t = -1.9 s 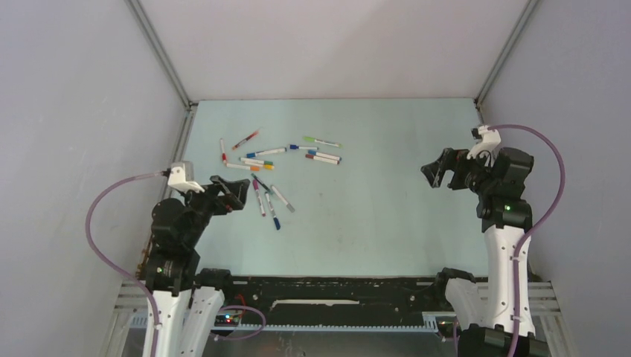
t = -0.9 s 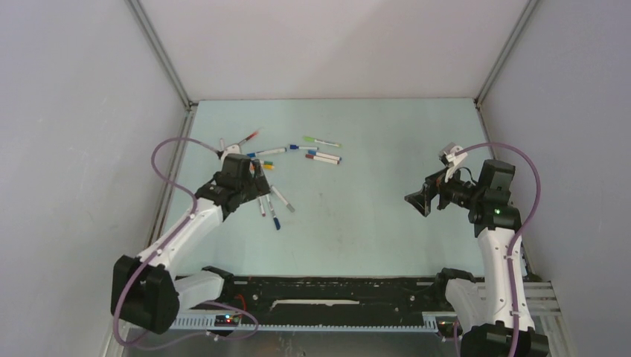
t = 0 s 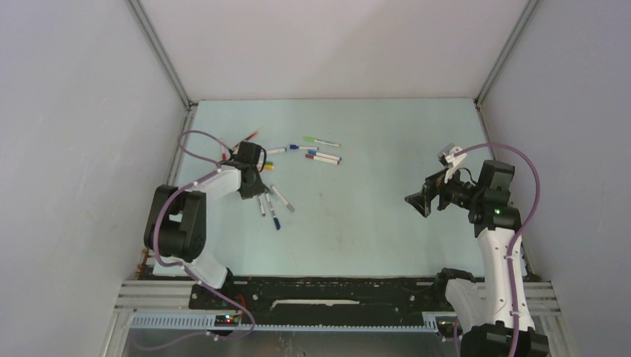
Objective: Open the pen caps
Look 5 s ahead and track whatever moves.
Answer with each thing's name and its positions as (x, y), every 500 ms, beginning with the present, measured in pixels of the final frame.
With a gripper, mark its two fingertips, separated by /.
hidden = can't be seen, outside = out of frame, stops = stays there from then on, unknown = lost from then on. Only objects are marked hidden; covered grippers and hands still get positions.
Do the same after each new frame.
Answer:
white marker body with magenta end: (260, 200) (259, 198) (258, 196) (277, 192) (329, 184) (354, 184) (370, 186) (378, 188) (378, 191) stops
magenta pen cap: hidden hidden hidden hidden (337, 159) (350, 160) (366, 162) (374, 165) (374, 169) (374, 174) (352, 143)
robot's left gripper: (252, 196)/(259, 193) (254, 198)/(259, 197) (257, 198)/(257, 198) (272, 182)/(272, 182) (333, 176)/(333, 176) (363, 173)/(363, 173) (377, 181)/(377, 181) (372, 180)/(386, 182) (361, 165)/(375, 162) (368, 169)/(379, 167) (373, 165)/(373, 165)
robot's right gripper: (406, 197)/(424, 180) (405, 197)/(424, 180) (405, 197)/(424, 180) (394, 206)/(407, 186) (379, 211)/(383, 198) (371, 208)/(373, 197) (371, 201)/(372, 198) (375, 199)/(375, 199) (374, 206)/(374, 206) stops

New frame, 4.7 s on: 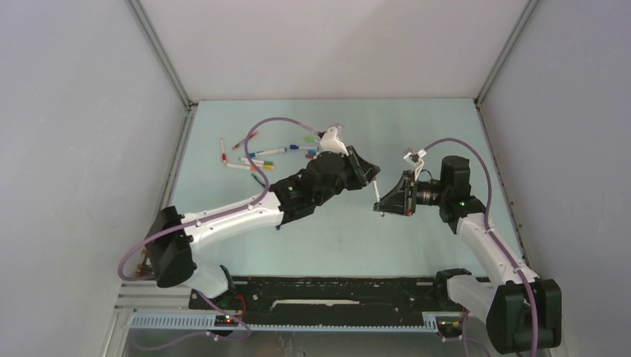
white marker body with magenta end: (379, 194) (373, 194) (381, 188) (394, 181) (403, 174) (400, 173) (397, 183) stops
magenta pen cap: (374, 174) (330, 113) (301, 128) (293, 171) (301, 192) (302, 195) stops
robot's left gripper: (375, 168)/(378, 168) (349, 121)/(349, 121) (291, 103)/(291, 103) (290, 164)/(291, 164) (300, 187)/(301, 186) (302, 189)/(303, 189) (306, 191)/(307, 191) stops
robot's right gripper: (373, 206)/(373, 206) (369, 206)/(369, 206) (376, 205)/(376, 205) (394, 193)/(394, 192) (400, 185)/(401, 185) (400, 182)/(401, 182) (399, 190)/(403, 190) (396, 191)/(405, 190) (398, 185)/(408, 182) stops

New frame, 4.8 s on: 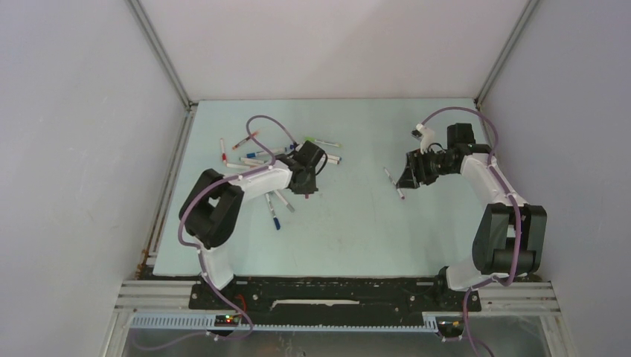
robot's left gripper: (307, 192)/(309, 192) (305, 193)/(309, 193) (303, 187)/(309, 187) (279, 190)/(297, 188) (267, 200)/(286, 194) (265, 213)/(280, 208) (271, 211)/(277, 209) (270, 214)/(275, 212) (270, 213)/(275, 212) (274, 208)/(276, 208) (271, 199)/(271, 199)

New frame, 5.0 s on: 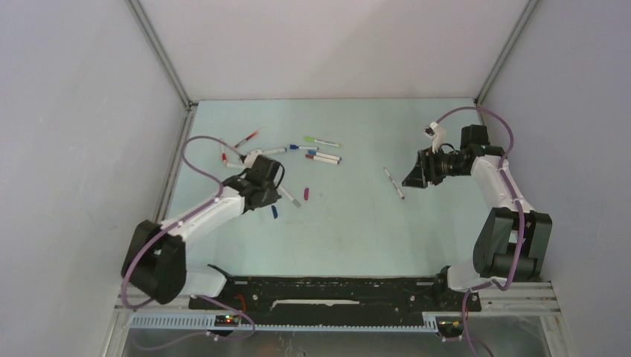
white marker body with dark blue end: (271, 195) (288, 183) (342, 184) (360, 186) (371, 187) (375, 186) (375, 187) (377, 186) (384, 172) (392, 154) (405, 160)
dark blue pen cap: (274, 212) (291, 204) (337, 208) (354, 209) (365, 209) (370, 210) (371, 212) (371, 209) (376, 207) (369, 231) (344, 216)
robot's left gripper: (271, 198)/(271, 198) (290, 188)/(290, 188) (343, 193)/(343, 193) (362, 190)/(362, 190) (372, 193)/(372, 193) (368, 192)/(381, 199) (365, 203)/(376, 208) (374, 205)/(375, 206) (381, 199)/(381, 199) (375, 230)/(375, 230) (342, 210)/(342, 210)
robot's right gripper: (403, 183)/(411, 179) (391, 192)/(396, 183) (377, 200)/(377, 190) (367, 190)/(368, 186) (368, 182)/(369, 181) (371, 181)/(371, 181) (372, 182)/(372, 182) (372, 181)/(372, 181) (380, 171)/(380, 171) (392, 142)/(392, 142) (403, 154)/(403, 154)

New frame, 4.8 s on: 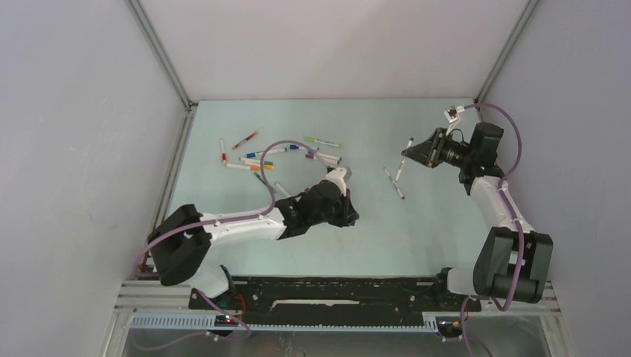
white marker body with dark blue end: (404, 160) (408, 162) (409, 163) (410, 163) (410, 163) (401, 168) (389, 176) (384, 179) (376, 184) (364, 199) (354, 221)
dark blue pen cap: (354, 220) (323, 206) (316, 195) (314, 198) (314, 198) (314, 198) (314, 198) (314, 198) (314, 198) hidden hidden
robot's left gripper: (356, 215)/(356, 215) (323, 201)/(323, 201) (316, 191)/(316, 191) (312, 194)/(315, 194) (311, 193)/(316, 193) (326, 184)/(339, 184) (371, 182)/(380, 184) (384, 186)/(388, 187) (387, 189)/(387, 189) (363, 206)/(363, 206) (352, 230)/(352, 230)
robot's right gripper: (403, 152)/(403, 152) (407, 154)/(407, 154) (409, 155)/(409, 155) (409, 155)/(409, 155) (410, 155)/(410, 155) (406, 157)/(406, 157) (387, 168)/(387, 168) (381, 171)/(381, 171) (382, 173)/(382, 171) (383, 196)/(388, 173) (371, 230)/(361, 207)

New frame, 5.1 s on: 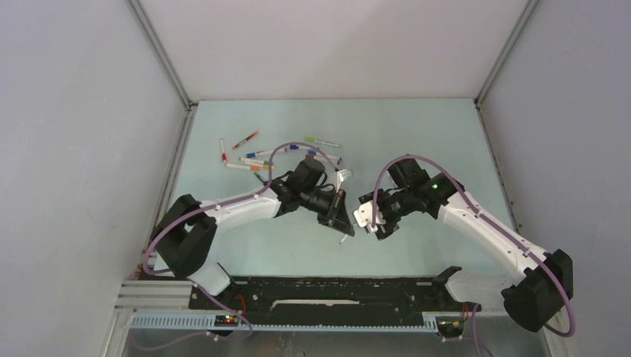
white marker body with dark blue end: (351, 228) (353, 235) (353, 236) (365, 236) (385, 192) (414, 174) (408, 176) (400, 182) stops
robot's left gripper: (354, 234)/(354, 234) (354, 240)/(354, 240) (355, 241)/(355, 241) (351, 227)/(358, 230) (312, 192)/(326, 195) (286, 200)/(303, 195) (280, 202)/(296, 195) (281, 202)/(297, 195) (282, 201)/(298, 194) (283, 204)/(300, 192) (279, 195)/(293, 185)
robot's right gripper: (369, 230)/(360, 211) (362, 234)/(357, 226) (359, 232)/(357, 229) (368, 233)/(368, 233) (388, 197)/(388, 197) (414, 178)/(414, 178) (406, 178)/(407, 178) (398, 186)/(401, 186) (395, 187)/(400, 186) (393, 183)/(403, 181) (391, 186)/(399, 181)

